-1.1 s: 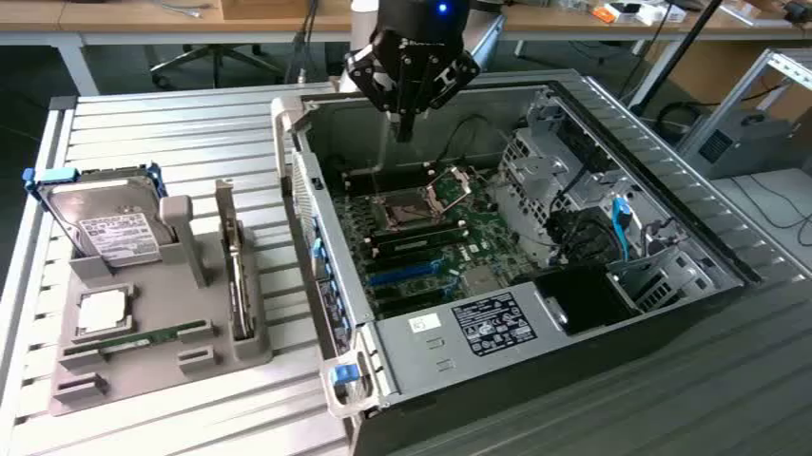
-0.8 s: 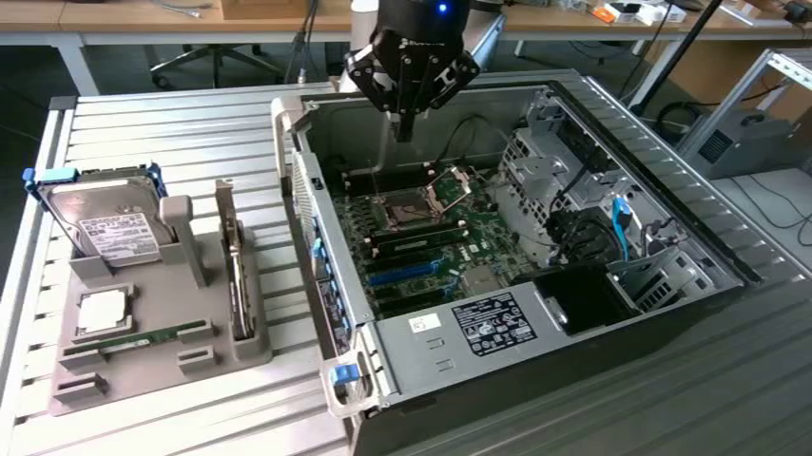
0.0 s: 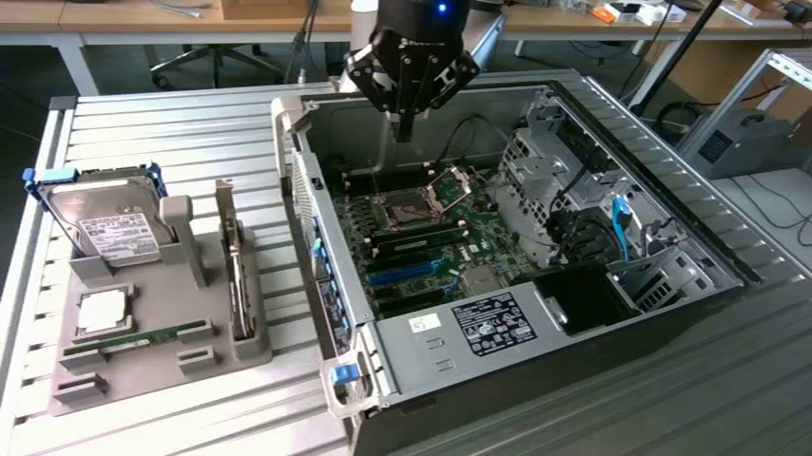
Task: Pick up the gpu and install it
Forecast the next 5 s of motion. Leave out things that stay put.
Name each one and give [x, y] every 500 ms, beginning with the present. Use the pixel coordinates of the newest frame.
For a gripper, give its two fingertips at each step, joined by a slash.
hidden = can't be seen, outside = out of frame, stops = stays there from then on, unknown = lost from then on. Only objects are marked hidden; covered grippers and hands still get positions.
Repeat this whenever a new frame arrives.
gripper: [401, 132]/[400, 132] [397, 132]/[396, 132] [391, 133]/[390, 133] [382, 134]/[382, 134] [372, 135]/[371, 135] [359, 137]/[358, 137] [342, 139]/[341, 139] [330, 140]/[330, 140] [316, 142]/[315, 142] [305, 143]/[305, 143] [291, 145]/[291, 145]

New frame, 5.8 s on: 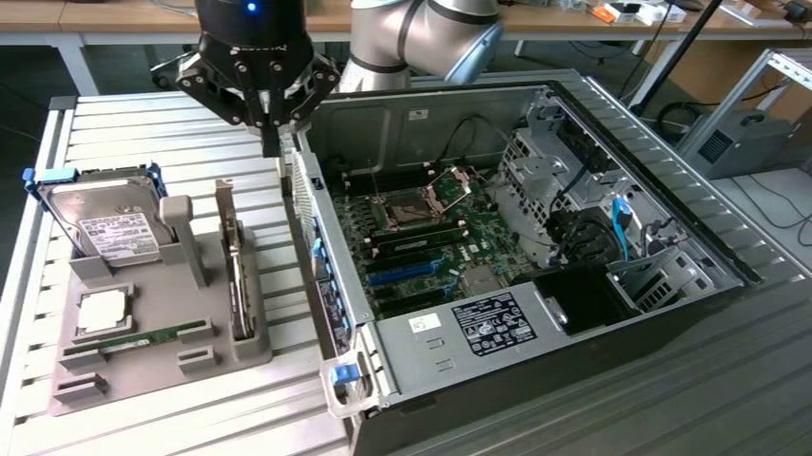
gripper: [270, 147]/[269, 147] [258, 149]/[257, 149] [249, 150]/[248, 150] [248, 150]/[247, 150] [248, 150]/[247, 150] [247, 150]/[246, 150] [236, 151]/[236, 152] [229, 152]/[228, 152] stops

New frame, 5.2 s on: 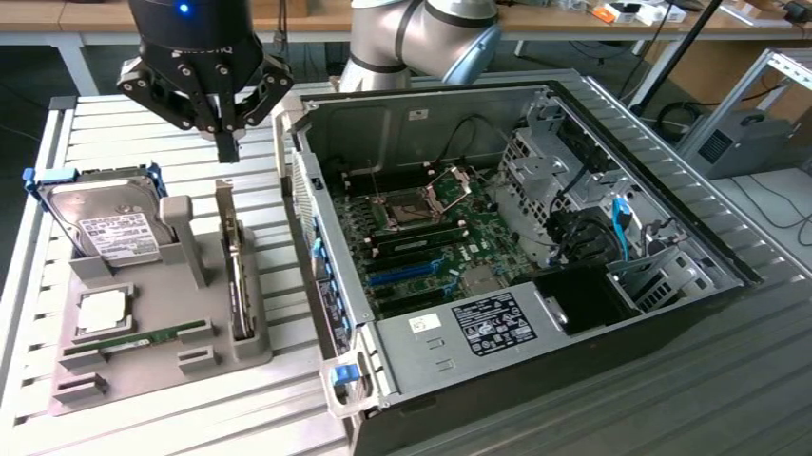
gripper: [229, 153]/[228, 153] [230, 159]/[229, 159] [231, 166]/[230, 166] [232, 170]/[231, 170] [232, 170]/[231, 170] [231, 177]/[230, 177] [227, 184]/[226, 184] [217, 195]/[216, 195] [201, 205]/[200, 205] [192, 211]/[192, 211] [192, 211]/[191, 211]

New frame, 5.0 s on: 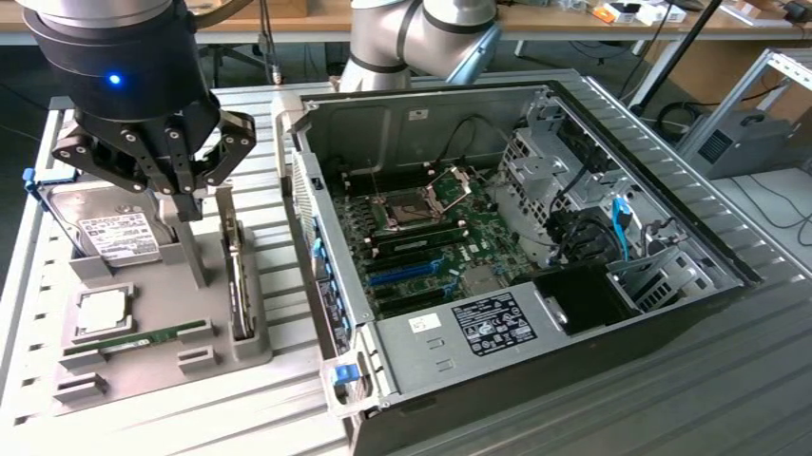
gripper: [192, 211]/[191, 211] [192, 211]/[191, 211] [196, 210]/[188, 211] [208, 209]/[176, 212] [215, 207]/[166, 213] [217, 212]/[169, 217] [220, 222]/[173, 227] [222, 228]/[176, 234] [224, 237]/[180, 243] [226, 244]/[182, 250] [228, 249]/[185, 255]

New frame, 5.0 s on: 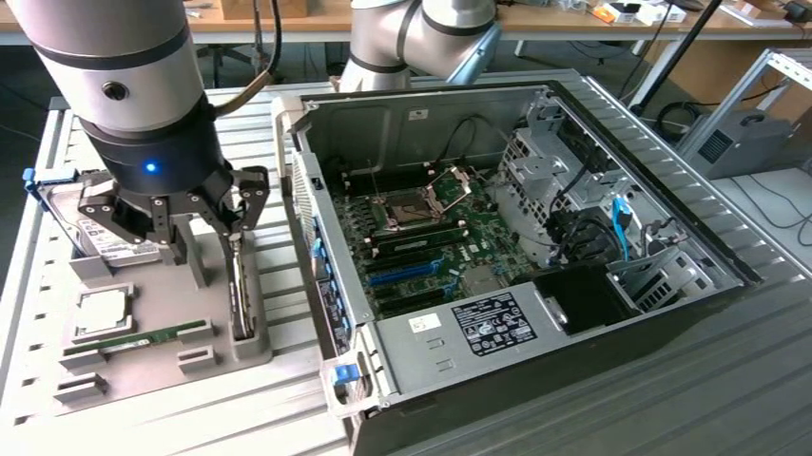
gripper: [228, 249]/[185, 255] [237, 247]/[195, 253] [243, 246]/[201, 252] [244, 250]/[202, 256] [245, 256]/[205, 261] [247, 261]/[207, 267] [248, 264]/[208, 270] [251, 264]/[212, 270] [253, 268]/[214, 274] stops

